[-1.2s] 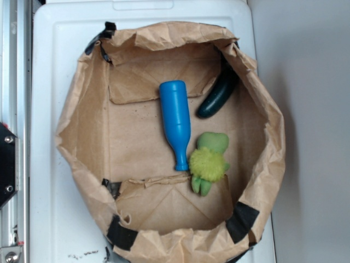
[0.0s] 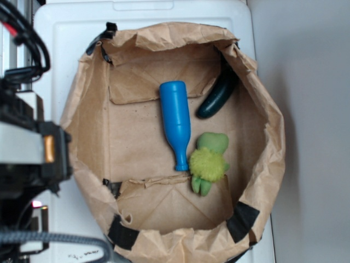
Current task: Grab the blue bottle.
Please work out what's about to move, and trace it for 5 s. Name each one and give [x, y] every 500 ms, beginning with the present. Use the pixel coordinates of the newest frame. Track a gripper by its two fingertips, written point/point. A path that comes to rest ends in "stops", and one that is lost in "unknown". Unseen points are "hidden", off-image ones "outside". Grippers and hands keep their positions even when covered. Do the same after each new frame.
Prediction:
black robot gripper: [33, 112]/[33, 178] [62, 112]/[62, 173] [163, 112]/[172, 160] [137, 100]/[154, 143] [101, 74]/[123, 118] [151, 85]/[173, 127] [170, 121]/[191, 156] [176, 123]/[196, 156] [174, 103]/[193, 135] [183, 83]/[200, 113] [183, 91]/[200, 119]

